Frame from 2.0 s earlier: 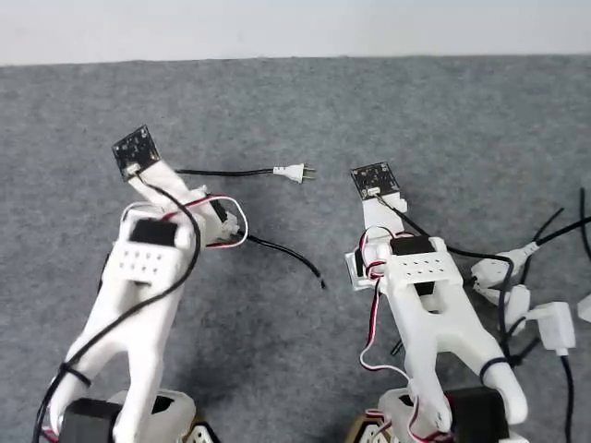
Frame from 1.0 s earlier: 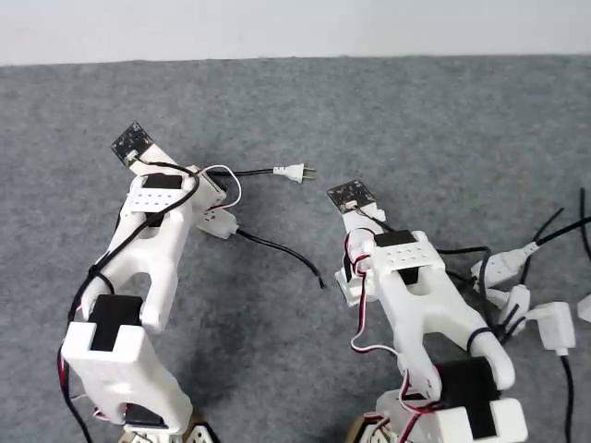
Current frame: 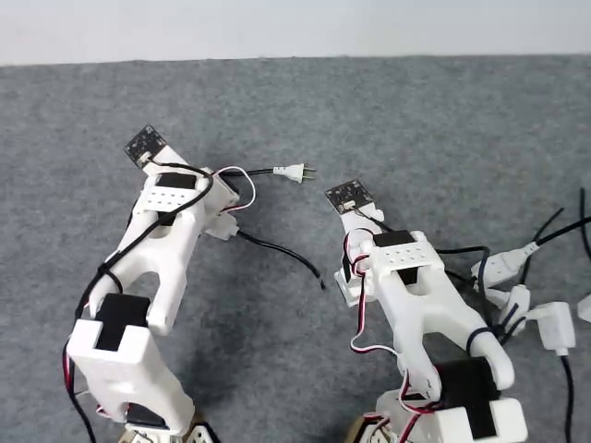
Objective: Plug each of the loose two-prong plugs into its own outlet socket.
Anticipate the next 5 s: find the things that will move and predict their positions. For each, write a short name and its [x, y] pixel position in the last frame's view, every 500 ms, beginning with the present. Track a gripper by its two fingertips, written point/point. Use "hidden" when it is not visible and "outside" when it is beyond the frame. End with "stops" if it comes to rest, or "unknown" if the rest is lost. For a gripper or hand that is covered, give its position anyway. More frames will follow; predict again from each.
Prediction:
white outlet socket with black cord: [220, 225] [214, 235] [207, 245] [199, 254] [194, 254] [192, 253] [228, 256] [262, 259] [269, 259] stops
left gripper: [209, 234]/[225, 214] [202, 244]/[220, 224] [195, 253]/[214, 234] [187, 261]/[207, 243] [182, 261]/[204, 246] [180, 258]/[203, 245] [216, 256]/[240, 251] [247, 257]/[278, 260] [228, 263]/[264, 266] [178, 274]/[216, 265] [156, 280]/[195, 263]
right gripper: [356, 287]/[383, 276] [356, 287]/[383, 276] [356, 287]/[383, 276] [356, 287]/[383, 276] [356, 287]/[383, 276] [356, 287]/[383, 276] [356, 287]/[384, 276] [358, 285]/[386, 274] [360, 278]/[389, 267] [351, 223]/[368, 202] [320, 189]/[322, 162]

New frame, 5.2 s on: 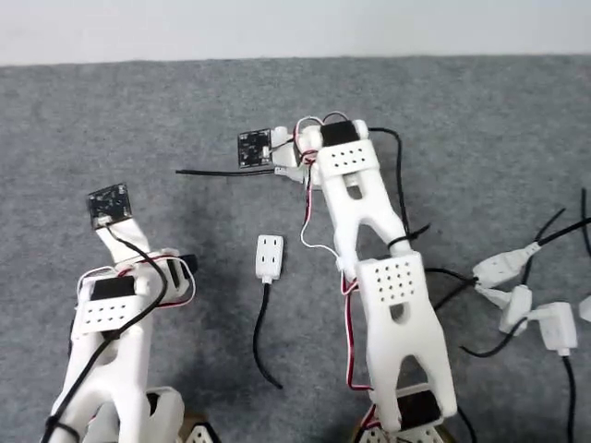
white two-prong plug with black cord: [291, 173] [292, 174] [296, 191] [298, 192] [310, 194] [331, 223] [339, 245] [343, 254] [343, 254] [341, 248] [338, 238]
right gripper: [304, 188]/[301, 162] [301, 185]/[299, 166] [304, 202]/[303, 183] [305, 202]/[307, 184] [318, 207]/[327, 187] [340, 241]/[356, 220] [343, 270]/[364, 251] [342, 274]/[365, 255] [336, 264]/[355, 246] [332, 254]/[349, 239] [330, 245]/[346, 230]

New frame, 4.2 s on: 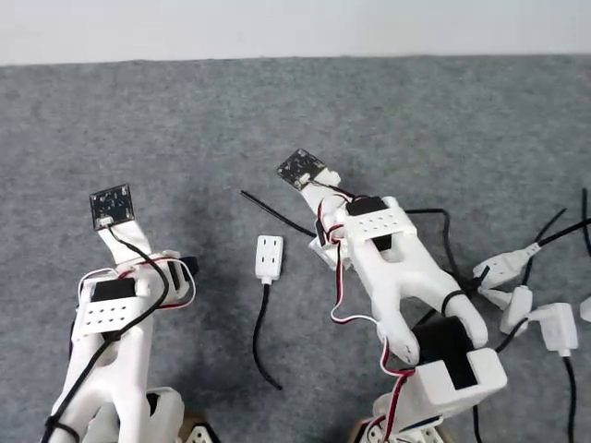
white two-prong plug with black cord: [343, 254] [340, 244] [337, 234] [308, 243] [287, 259] [281, 251] [276, 245] [276, 238] [281, 230] [277, 239] [272, 247]
left gripper: [157, 281]/[196, 264] [154, 279]/[191, 268] [152, 277]/[187, 272] [162, 278]/[194, 284] [182, 304]/[210, 323] [175, 303]/[207, 320] [162, 294]/[197, 301] [157, 290]/[192, 293] stops
right gripper: [333, 260]/[350, 244] [331, 251]/[348, 235] [330, 241]/[345, 227] [300, 250]/[317, 236] [278, 264]/[296, 253] [271, 254]/[291, 247] [266, 248]/[286, 242] [267, 241]/[286, 235] [272, 233]/[291, 226] [267, 242]/[286, 235] [263, 251]/[282, 244]

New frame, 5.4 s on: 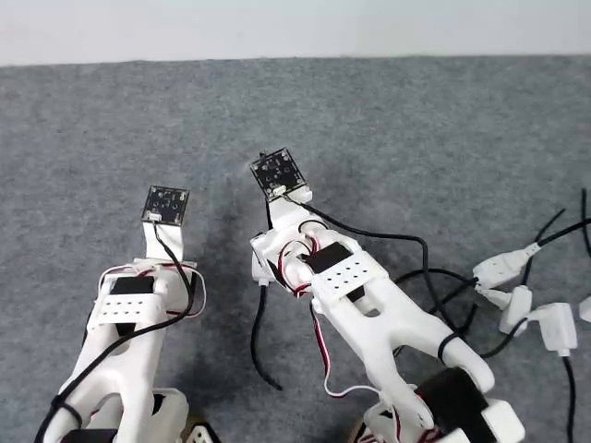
white two-prong plug with black cord: [273, 249] [272, 246] [269, 240] [274, 242] [289, 255] [301, 258] [306, 258] [304, 260] [302, 262] [303, 264] [304, 269]
right gripper: [264, 253]/[283, 245] [263, 251]/[282, 241] [260, 246]/[278, 234] [260, 243]/[282, 230] [267, 244]/[295, 228] [277, 230]/[306, 215] [282, 209]/[310, 197] [282, 230]/[309, 218] [282, 251]/[309, 239] [285, 255]/[306, 245] [290, 257]/[303, 251]

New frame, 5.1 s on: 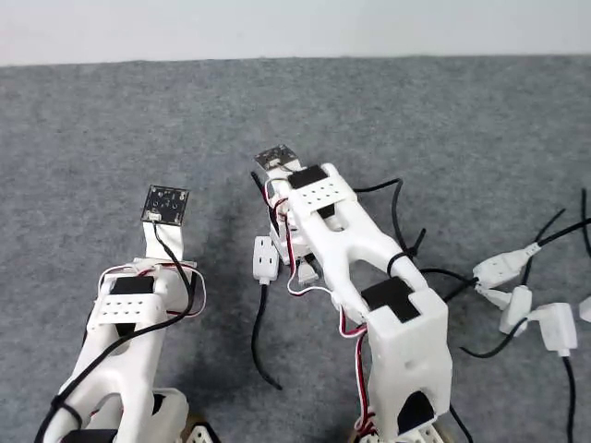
white outlet socket with black cord: [266, 260] [266, 260] [266, 260] [266, 260] [266, 260] [266, 259] [267, 258] [265, 259] [314, 246] [375, 230] [438, 246]
white two-prong plug with black cord: [305, 269] [284, 245] [262, 253] [258, 251] [267, 239] [267, 227] [264, 225] [262, 228] [309, 210] [369, 188] [440, 209]
left gripper: [157, 291]/[192, 294] [156, 288]/[188, 296] [162, 289]/[192, 304] [167, 294]/[197, 310] [169, 299]/[201, 312] [169, 299]/[201, 312] [169, 299]/[201, 312] [160, 299]/[194, 308] [151, 297]/[186, 303] [141, 295]/[178, 297] [137, 293]/[173, 293]
right gripper: [291, 258]/[303, 252] [272, 236]/[284, 229] [250, 246]/[262, 237] [248, 244]/[260, 236] [259, 231]/[272, 224] [258, 217]/[271, 211] [255, 215]/[268, 209] [253, 221]/[266, 215] [300, 204]/[314, 199] [360, 182]/[375, 179] [433, 201]/[448, 201]

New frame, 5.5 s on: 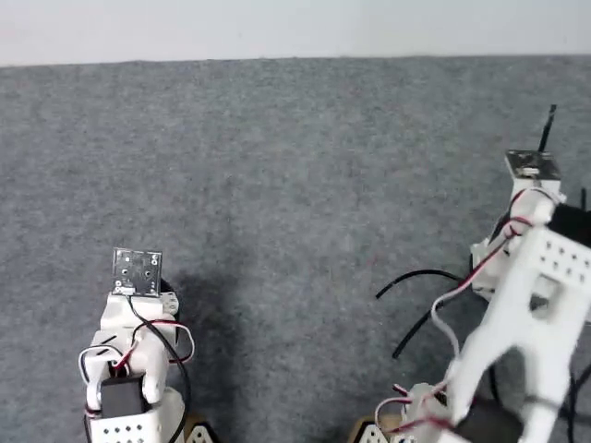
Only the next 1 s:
left gripper: [134, 292]/[170, 288] [135, 294]/[170, 291] [139, 308]/[173, 309]
right gripper: [510, 231]/[525, 234] [462, 294]/[493, 298] [416, 319]/[444, 316]

